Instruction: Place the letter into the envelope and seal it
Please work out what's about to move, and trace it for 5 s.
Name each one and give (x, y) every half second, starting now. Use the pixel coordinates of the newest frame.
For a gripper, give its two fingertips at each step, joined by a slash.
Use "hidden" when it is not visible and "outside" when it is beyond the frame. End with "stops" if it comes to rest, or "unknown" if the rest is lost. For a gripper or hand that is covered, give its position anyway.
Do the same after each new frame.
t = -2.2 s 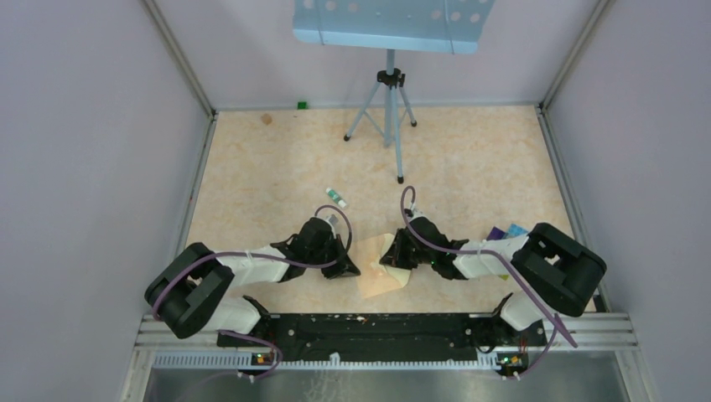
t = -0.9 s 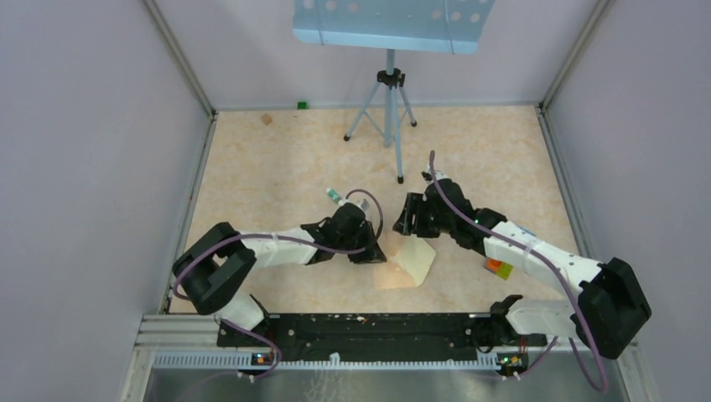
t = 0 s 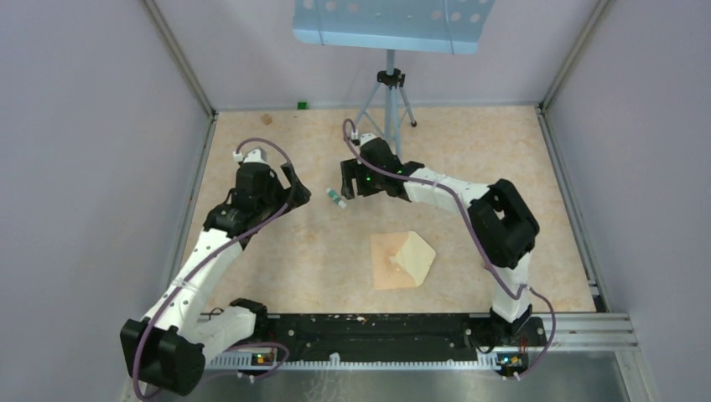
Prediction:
green and white glue stick: (336, 197) (336, 197) (336, 197) (363, 200) (392, 236) (401, 260) (400, 268) (399, 266) (395, 255) (392, 244) (390, 241)
small white glue cap: (343, 204) hidden hidden (379, 211) (401, 246) (411, 268) (410, 275) (410, 275) hidden hidden hidden
robot's left gripper: (280, 206)/(308, 193) (285, 208)/(311, 196) (289, 207)/(314, 198) (319, 189)/(345, 200) (366, 215)/(371, 243) (390, 243)/(384, 269) (394, 253)/(389, 272) (399, 266)/(397, 272) (390, 246)/(391, 252) (392, 242)/(395, 248) (392, 241)/(395, 246)
robot's right gripper: (342, 193)/(362, 187) (335, 202)/(348, 195) (336, 203)/(339, 201) (361, 209)/(365, 208) (395, 246)/(398, 244) (403, 264)/(406, 263) (398, 271)/(401, 270) (398, 273)/(401, 271) (395, 257)/(412, 251) (391, 234)/(401, 232) (389, 232)/(399, 230)

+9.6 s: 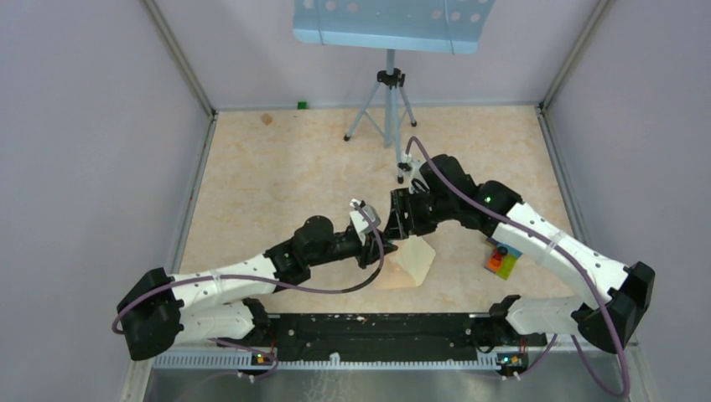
green and white glue stick: (387, 241) (384, 239) (384, 239) (383, 239) (377, 231) (360, 201) (346, 179) (341, 175) (336, 171) stops
small white glue cap: hidden hidden hidden hidden (409, 210) hidden hidden hidden (431, 204) hidden hidden
robot's left gripper: (394, 240)/(397, 246) (391, 238)/(394, 244) (391, 238)/(394, 244) (389, 237)/(393, 243) (383, 230)/(387, 235) (367, 201)/(373, 204) (350, 175)/(355, 175) (349, 173)/(353, 172) (345, 168)/(348, 165) stops
robot's right gripper: (384, 236)/(398, 233) (386, 228)/(395, 226) (387, 231)/(394, 229) (388, 230)/(392, 229) (399, 214)/(402, 214) (421, 202)/(426, 202) (431, 202)/(436, 202) (428, 203)/(437, 203) (422, 186)/(436, 187) (364, 175)/(380, 169) (338, 183)/(351, 176)

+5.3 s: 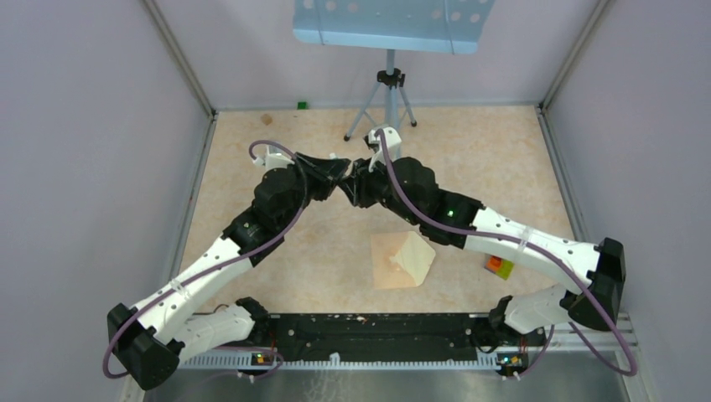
green and white glue stick: (339, 169) (341, 169) (347, 167) (351, 170) (347, 162) (348, 160) (348, 158) (348, 167) (347, 160) (354, 160) (357, 157)
robot's left gripper: (346, 165)/(348, 160) (347, 165)/(349, 161) (353, 162)/(357, 159) (359, 164)/(362, 164) (353, 159)/(357, 158) (354, 157)/(358, 155) (354, 155)/(358, 153) (355, 161)/(358, 163) (352, 155)/(356, 154) (362, 156)/(367, 155) (363, 158)/(367, 157)
robot's right gripper: (340, 180)/(348, 176) (350, 179)/(352, 178) (354, 179)/(355, 178) (357, 183)/(358, 182) (350, 187)/(364, 178) (349, 179)/(363, 172) (349, 173)/(354, 171) (352, 182)/(353, 181) (358, 178)/(367, 172) (353, 181)/(366, 173) (359, 176)/(363, 173)

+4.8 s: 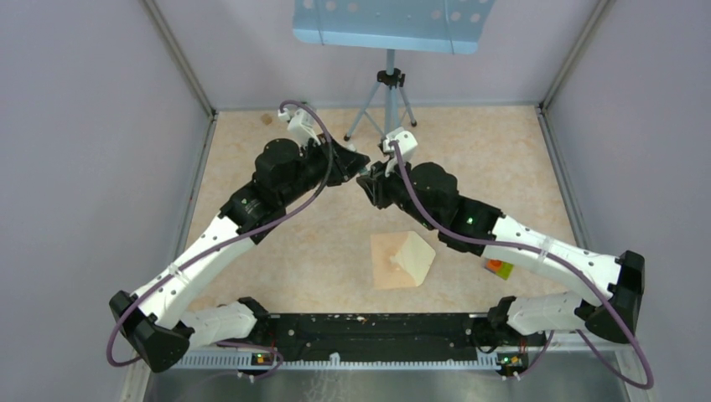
robot's right gripper: (359, 177)/(364, 174) (352, 179)/(354, 177) (356, 185)/(361, 175) (360, 180)/(375, 170) (359, 171)/(369, 166) (356, 172)/(360, 169) (354, 188)/(355, 185) (366, 186)/(379, 174) (359, 177)/(374, 167) (361, 172)/(372, 165) (360, 165)/(364, 162)

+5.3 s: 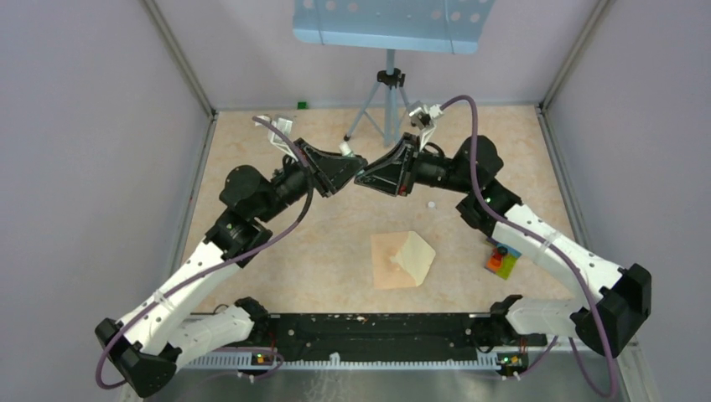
green and white glue stick: (352, 161) (351, 154) (355, 152) (357, 153) (358, 155) (371, 168) (394, 194) (406, 226) (404, 236) stops
robot's left gripper: (362, 156)/(365, 158) (359, 151)/(362, 152) (361, 149)/(365, 147) (362, 152)/(366, 149) (363, 153)/(367, 149) (352, 158)/(371, 148) (344, 149)/(371, 171) (389, 209)/(391, 240) (399, 223)/(398, 242) (404, 226)/(403, 241) (405, 231)/(404, 239)
robot's right gripper: (356, 176)/(356, 173) (367, 175)/(377, 161) (361, 174)/(376, 162) (359, 168)/(368, 161) (361, 167)/(365, 164) (369, 179)/(374, 176) (404, 211)/(408, 208) (416, 238)/(420, 235) (416, 248)/(419, 245) stops

